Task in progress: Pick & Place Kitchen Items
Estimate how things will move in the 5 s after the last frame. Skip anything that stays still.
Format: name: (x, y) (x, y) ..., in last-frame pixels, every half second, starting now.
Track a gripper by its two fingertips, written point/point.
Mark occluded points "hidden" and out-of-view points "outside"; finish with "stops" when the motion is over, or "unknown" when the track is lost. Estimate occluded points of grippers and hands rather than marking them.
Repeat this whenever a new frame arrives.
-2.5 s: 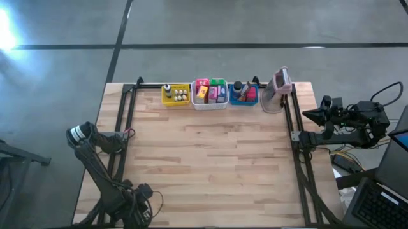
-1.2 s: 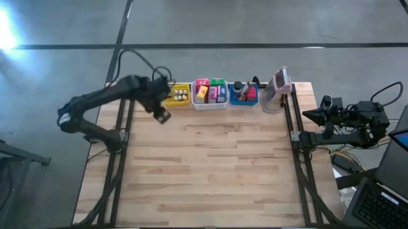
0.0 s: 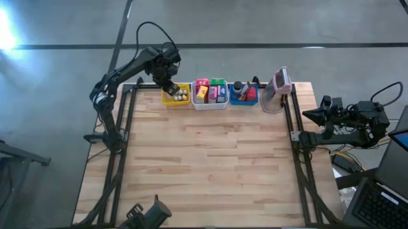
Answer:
robot's left gripper: (163, 88)/(167, 91) (164, 91)/(168, 94) (166, 94)/(169, 97) (164, 94)/(170, 98) (161, 76)/(167, 81) (169, 82)/(173, 89) (158, 94)/(161, 102) (157, 121)/(157, 132) (158, 132)/(157, 142) (163, 134)/(162, 143) (164, 134)/(162, 144)

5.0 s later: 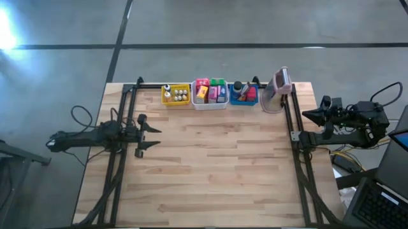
robot's right gripper: (301, 114)/(301, 114) (301, 114)/(301, 114) (302, 107)/(302, 107) (257, 145)/(257, 145) (259, 149)/(259, 149) stops

